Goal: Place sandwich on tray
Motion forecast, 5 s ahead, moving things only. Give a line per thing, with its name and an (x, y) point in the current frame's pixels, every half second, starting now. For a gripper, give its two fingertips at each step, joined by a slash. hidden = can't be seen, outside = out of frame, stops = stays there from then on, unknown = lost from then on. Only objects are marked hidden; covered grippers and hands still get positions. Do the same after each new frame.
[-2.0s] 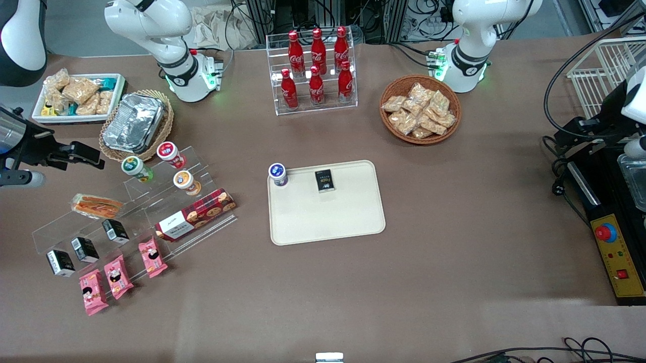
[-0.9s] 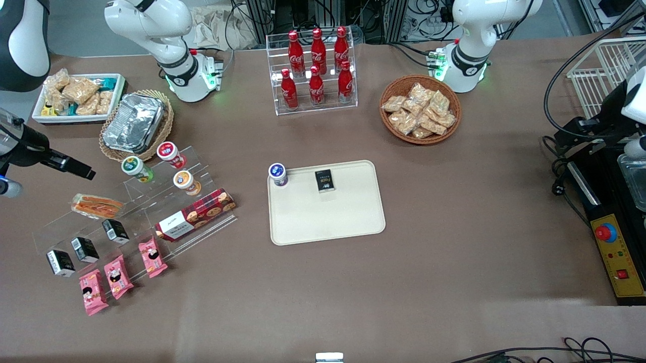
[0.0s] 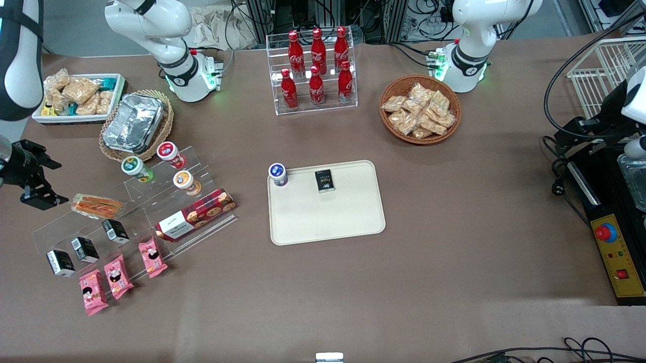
wrapped triangular sandwich: (97, 207) (97, 207) (97, 207) (97, 207) (97, 207) (97, 207) (98, 211) (89, 211) (122, 199) (132, 208) (167, 205)
gripper: (59, 170)/(64, 202) (63, 193)/(52, 226) (74, 201)/(60, 231) (84, 198)/(71, 227) (89, 200)/(77, 227) (92, 202)/(83, 222) (89, 217)/(88, 218) (69, 223)/(69, 223) (113, 216)/(113, 216) (155, 198)/(155, 198) (187, 189)/(187, 189)

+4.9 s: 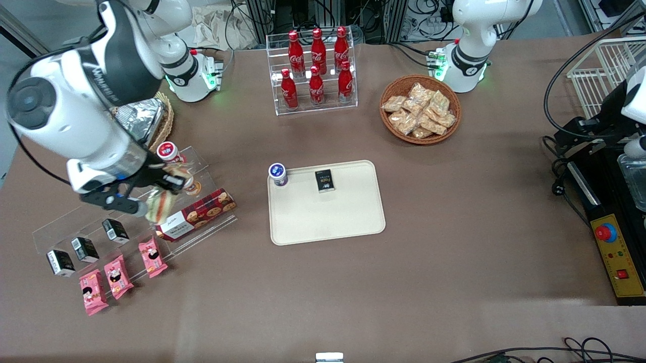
wrapped triangular sandwich: (159, 206) (217, 202) (287, 198) (306, 205) (325, 211) (327, 215) (328, 218) stops
gripper: (180, 191)/(180, 191) (230, 179)/(230, 179) (292, 176)/(292, 176) (315, 185)/(315, 185) (321, 203)/(321, 203) (321, 208)/(321, 208) (328, 213)/(328, 207) (330, 224)/(332, 200) (335, 224)/(341, 198) (323, 217)/(334, 188) (249, 216)/(267, 185)

